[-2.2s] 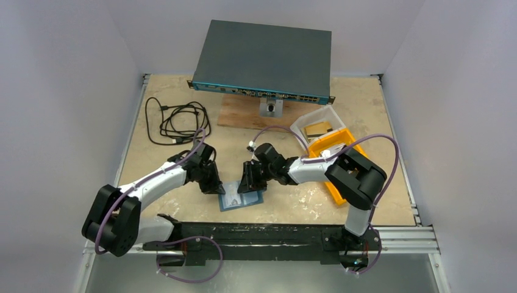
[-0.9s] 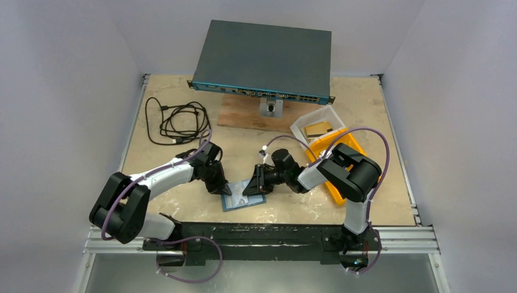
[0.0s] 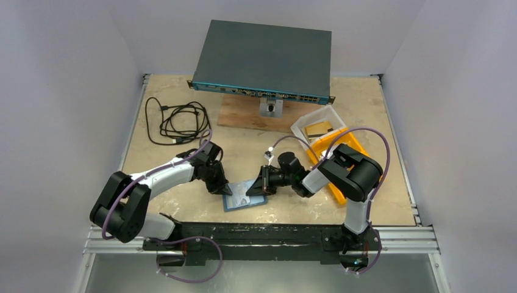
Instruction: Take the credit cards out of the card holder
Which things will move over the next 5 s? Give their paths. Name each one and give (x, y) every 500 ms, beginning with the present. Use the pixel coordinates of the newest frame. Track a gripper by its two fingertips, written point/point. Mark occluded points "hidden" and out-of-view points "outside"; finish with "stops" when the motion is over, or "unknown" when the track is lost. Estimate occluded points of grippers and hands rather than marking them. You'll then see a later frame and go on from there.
first silver credit card: (242, 193) (242, 193) (242, 193) (243, 192) (245, 191) (248, 191) (250, 190) (250, 190) (250, 190) (253, 187) (260, 182)
robot's right gripper: (247, 194)/(247, 194) (251, 191)/(252, 191) (248, 190)/(250, 191) (247, 192)/(247, 192) (250, 191)/(250, 191) (254, 190)/(254, 190) (254, 190)/(254, 190) (254, 190)/(254, 190) (251, 191)/(252, 191) (255, 188)/(255, 188) (264, 181)/(264, 181)

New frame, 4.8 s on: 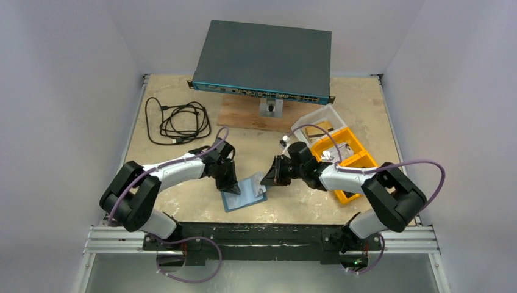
first silver credit card: (258, 184) (276, 170) (315, 157) (335, 154) stops
robot's left gripper: (239, 192)/(239, 192) (235, 175)/(244, 173) (230, 175)/(241, 174) (228, 176)/(240, 175) (228, 176)/(240, 175) (218, 183)/(230, 180) (207, 189)/(219, 184) (203, 190)/(214, 184) (208, 193)/(219, 187) (219, 194)/(223, 192) (222, 197)/(226, 195)
robot's right gripper: (262, 183)/(262, 183) (276, 169)/(276, 169) (319, 150)/(319, 150) (345, 146)/(345, 146) (340, 139)/(348, 147) (296, 150)/(306, 154) (247, 180)/(258, 178) (235, 192)/(245, 188) (234, 196)/(240, 193) (237, 195)/(237, 195) (237, 196)/(237, 196)

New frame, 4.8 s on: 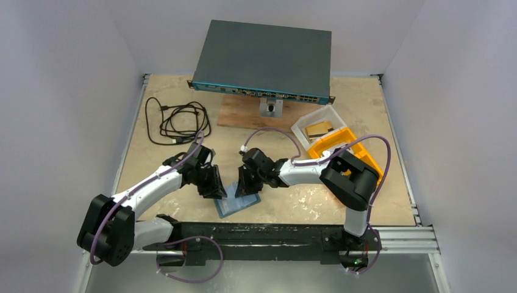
robot's left gripper: (222, 197)/(226, 196) (224, 197)/(228, 196) (227, 197)/(229, 195) (227, 194)/(227, 194) (230, 189)/(231, 188) (246, 185)/(252, 182) (250, 185)/(255, 183) (244, 178)/(249, 176) (222, 187)/(224, 186) (222, 192)/(222, 192) (222, 194)/(222, 194)
robot's right gripper: (237, 195)/(237, 195) (237, 196)/(237, 196) (237, 196)/(237, 196) (236, 193)/(241, 193) (238, 186)/(247, 185) (249, 179)/(259, 179) (252, 181)/(262, 180) (251, 180)/(260, 179) (238, 187)/(244, 186) (233, 193)/(237, 192) (233, 195)/(237, 194)

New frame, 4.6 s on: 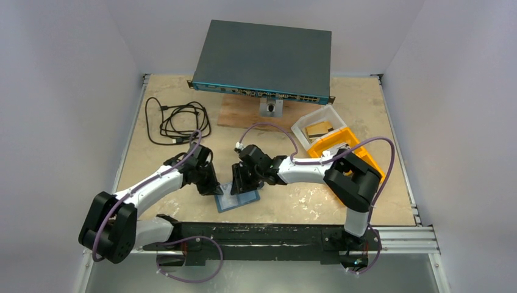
robot's right gripper: (232, 193)/(237, 192) (232, 195)/(236, 194) (233, 194)/(237, 194) (233, 194)/(237, 194) (234, 194)/(237, 194) (239, 191)/(243, 191) (241, 192)/(242, 193) (246, 191)/(246, 191) (247, 190)/(248, 191) (242, 189)/(244, 190) (238, 192)/(239, 193)

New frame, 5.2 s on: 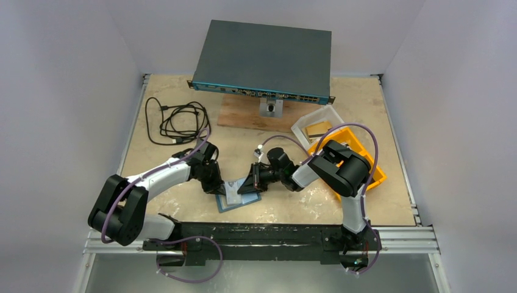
second silver credit card: (233, 193) (233, 194) (233, 194) (235, 194) (236, 193) (239, 193) (238, 193) (241, 192) (251, 186) (269, 175) (302, 164)
robot's left gripper: (226, 193)/(226, 193) (220, 194)/(221, 193) (227, 190)/(227, 190) (227, 191)/(227, 191) (228, 191)/(228, 191) (228, 191)/(228, 191) (229, 191)/(229, 191) (229, 191)/(229, 191) (229, 191)/(229, 191) (228, 178)/(234, 177) (223, 176)/(236, 173)
robot's right gripper: (239, 193)/(239, 193) (240, 194)/(240, 194) (240, 194)/(240, 194) (241, 193)/(241, 193) (243, 192)/(243, 192) (245, 191)/(245, 191) (243, 190)/(245, 191) (246, 190)/(246, 190) (256, 186)/(256, 186) (269, 170)/(269, 170) (317, 152)/(317, 152)

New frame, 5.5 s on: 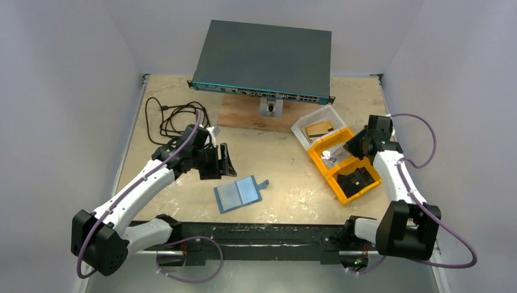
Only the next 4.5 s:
robot's left gripper: (222, 176)/(235, 174) (222, 177)/(235, 174) (216, 180)/(230, 177) (204, 186)/(217, 179) (200, 187)/(214, 180) (199, 190)/(213, 182) (204, 190)/(216, 184) (216, 192)/(223, 189) (220, 196)/(225, 193) (225, 194)/(228, 193)
robot's right gripper: (345, 146)/(345, 146) (339, 140)/(345, 148) (299, 148)/(308, 152) (250, 180)/(261, 179) (231, 195)/(241, 191) (229, 197)/(239, 193) (232, 195)/(235, 194) stops

